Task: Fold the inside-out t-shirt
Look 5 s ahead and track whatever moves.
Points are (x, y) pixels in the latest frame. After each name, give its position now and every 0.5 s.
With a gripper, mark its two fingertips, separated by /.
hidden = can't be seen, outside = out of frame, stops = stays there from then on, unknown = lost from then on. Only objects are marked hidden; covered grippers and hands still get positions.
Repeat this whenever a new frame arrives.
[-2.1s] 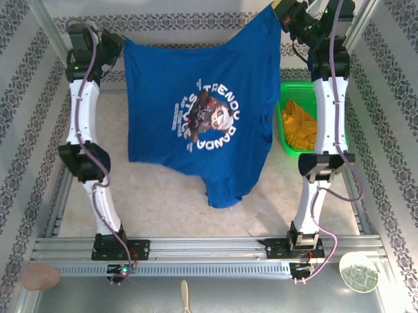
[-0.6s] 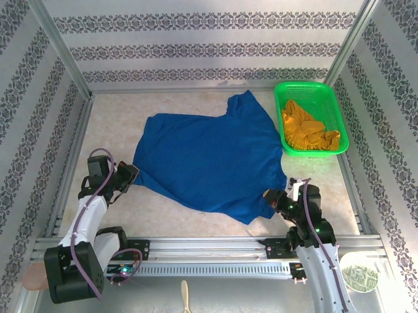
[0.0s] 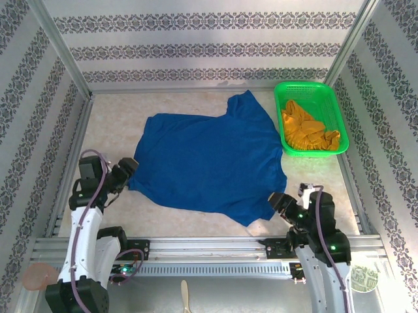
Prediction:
blue t-shirt: (213, 160) (212, 160) (211, 160) (210, 160) (210, 160) (210, 160) (210, 160) (210, 160) (208, 159) (206, 156) (205, 155)
robot's left gripper: (128, 177)/(136, 165) (123, 147)/(138, 133) (144, 119)/(161, 111) (145, 120)/(157, 113) (146, 124)/(154, 117) (142, 121)/(150, 112) (146, 122)/(151, 115) (148, 112)/(148, 112) (140, 102)/(140, 102) (139, 88)/(143, 80) (141, 109)/(151, 95)
robot's right gripper: (270, 197)/(276, 203) (274, 186)/(281, 193) (242, 149)/(252, 154) (236, 145)/(245, 151) (237, 146)/(246, 152) (238, 146)/(247, 152) (239, 146)/(247, 152) (243, 147)/(251, 154) (246, 151)/(253, 158) (244, 146)/(251, 154) (240, 112)/(248, 118)

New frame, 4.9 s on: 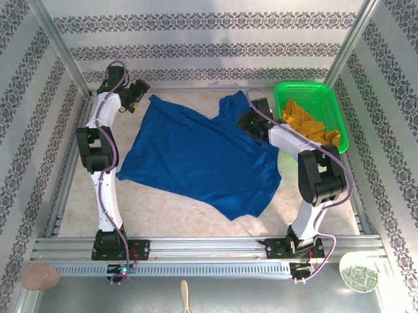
blue t-shirt: (205, 155) (205, 155) (201, 158) (197, 159) stops
robot's left gripper: (138, 105)/(148, 91) (154, 137)/(162, 121) (142, 154)/(148, 136) (127, 136)/(138, 119) (122, 165)/(136, 149) (121, 176)/(136, 159) (122, 185)/(137, 168) (122, 187)/(138, 170) (122, 187)/(138, 170) (122, 187)/(138, 170) (122, 191)/(138, 173)
robot's right gripper: (242, 122)/(250, 129) (231, 113)/(238, 118) (233, 111)/(240, 117) (222, 98)/(230, 102) (251, 158)/(263, 162) (263, 197)/(274, 203) (249, 207)/(260, 211) (246, 207)/(257, 212) (241, 211)/(251, 216) (243, 213)/(249, 216) (244, 207)/(244, 207)

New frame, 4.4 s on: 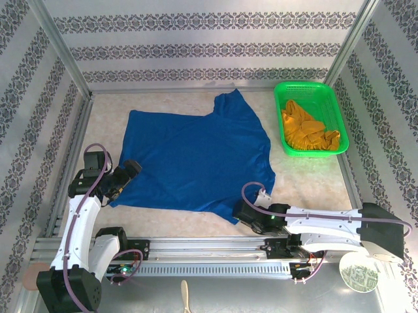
blue t-shirt: (197, 159) (197, 159) (197, 159) (197, 159) (197, 159) (197, 159) (197, 159) (198, 158) (198, 157) (198, 154) (199, 148)
robot's left gripper: (122, 187)/(138, 170) (123, 188)/(139, 171) (115, 201)/(131, 181) (115, 202)/(130, 182) (115, 202)/(130, 182) (113, 206)/(125, 186) (115, 212)/(122, 195) (117, 200)/(117, 200) (114, 184)/(114, 184) (115, 175)/(115, 175) (116, 168)/(116, 168)
robot's right gripper: (241, 212)/(249, 217) (243, 210)/(244, 210) (250, 206)/(251, 207) (243, 211)/(252, 217) (243, 215)/(244, 215) (243, 213)/(243, 213) (244, 211)/(244, 211) (246, 212)/(246, 212) (246, 211)/(246, 211) (245, 191)/(246, 191) (255, 171)/(256, 171)

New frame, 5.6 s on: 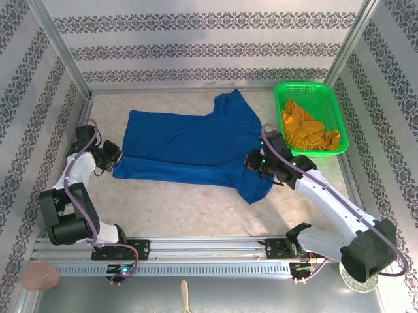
blue t-shirt: (199, 147) (199, 146) (199, 146) (199, 146) (199, 146) (199, 146) (199, 146) (199, 145) (199, 145) (195, 150) (195, 155)
robot's left gripper: (120, 155)/(120, 155) (126, 149)/(126, 149) (122, 149)/(131, 136) (127, 147)/(143, 131) (139, 162)/(155, 148) (138, 164)/(154, 151) (137, 164)/(152, 150) (137, 163)/(152, 149) (138, 160)/(153, 146) (134, 172)/(147, 155) (123, 192)/(136, 173)
robot's right gripper: (248, 160)/(249, 161) (246, 148)/(246, 148) (237, 131)/(246, 136) (254, 154)/(266, 160) (255, 174)/(266, 179) (255, 175)/(260, 178) (266, 169)/(266, 169) (265, 157)/(277, 163) (259, 177)/(269, 182) (267, 181)/(267, 181) (271, 188)/(278, 195)

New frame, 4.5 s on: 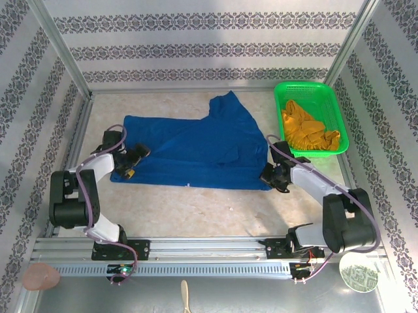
blue t-shirt: (195, 150) (195, 155) (195, 160) (195, 164) (195, 164) (195, 164) (195, 164) (195, 164) (195, 164) (195, 164) (195, 169)
robot's left gripper: (134, 171)/(147, 155) (123, 193)/(136, 174) (124, 171)/(140, 155) (125, 170)/(141, 154) (122, 169)/(139, 154) (109, 180)/(127, 164) (113, 181)/(125, 171) (117, 179)/(117, 179) (108, 176)/(116, 170) (116, 166)/(132, 149) (136, 185)/(149, 168)
robot's right gripper: (267, 181)/(267, 181) (271, 188)/(278, 195) (244, 166)/(254, 170) (231, 167)/(240, 170) (230, 166)/(230, 166) (210, 143)/(219, 148) (226, 154)/(235, 159) (238, 155)/(247, 161) (246, 159)/(255, 165) (249, 169)/(259, 175) (258, 190)/(267, 199)

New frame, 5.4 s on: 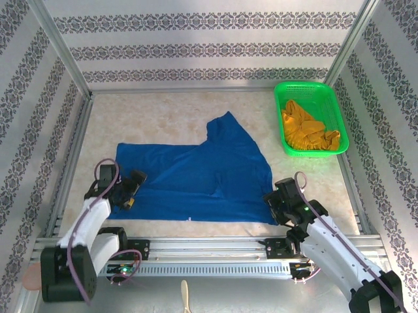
robot's left gripper: (133, 199)/(144, 179) (118, 167)/(134, 149) (112, 157)/(127, 147) (118, 153)/(122, 151) (120, 153)/(122, 152) (121, 152)/(123, 151) (122, 148)/(122, 148) (122, 146)/(122, 146) (121, 147)/(121, 147) (116, 154)/(116, 154) (112, 158)/(112, 158)
robot's right gripper: (267, 200)/(273, 212) (262, 162)/(271, 172) (234, 108)/(244, 111) (229, 109)/(239, 111) (226, 116)/(235, 117) (223, 114)/(231, 116) (227, 117)/(227, 117) (230, 93)/(231, 93) (233, 111)/(233, 111) (240, 121)/(241, 121) (249, 143)/(250, 144)

